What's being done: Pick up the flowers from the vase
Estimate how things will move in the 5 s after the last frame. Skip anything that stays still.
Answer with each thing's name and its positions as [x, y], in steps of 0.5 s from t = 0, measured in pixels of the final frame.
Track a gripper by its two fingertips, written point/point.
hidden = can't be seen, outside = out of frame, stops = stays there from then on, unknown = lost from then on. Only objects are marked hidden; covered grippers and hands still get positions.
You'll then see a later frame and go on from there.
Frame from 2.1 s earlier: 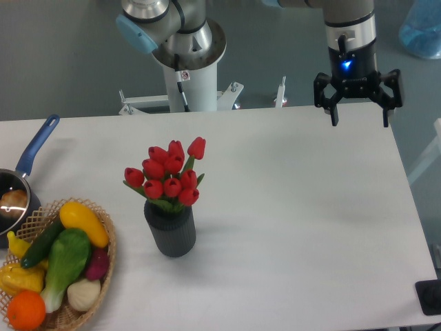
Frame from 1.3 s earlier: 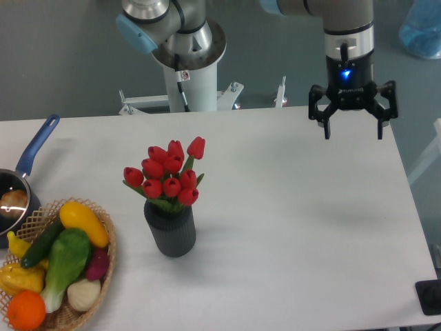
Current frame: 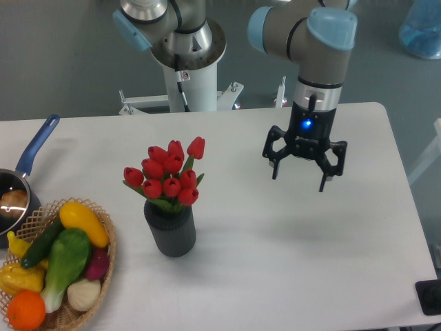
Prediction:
gripper: [317, 188]/[275, 176] [278, 194]/[250, 172] [227, 190]/[201, 167] [200, 190]/[176, 164] [192, 187]/[166, 161] [191, 189]/[166, 163] [197, 197]/[171, 170] [192, 202]/[167, 174] [183, 207]/[160, 178] [177, 210]/[154, 180] [171, 208]/[155, 187]

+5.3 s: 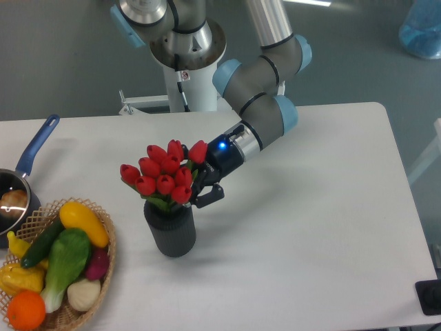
red tulip bouquet: [164, 180] [161, 179] [162, 180] [166, 177] [171, 169] [171, 157] [171, 144] [174, 124] [183, 105] [208, 92] [267, 85]
gripper: [172, 208]/[157, 189] [168, 206]/[157, 191] [166, 204]/[158, 193] [168, 201]/[159, 190] [178, 194]/[168, 183] [174, 184]/[164, 173] [169, 171]/[158, 159] [173, 150]/[161, 138] [175, 133]/[162, 121] [198, 119]/[184, 107] [264, 117]/[248, 106]

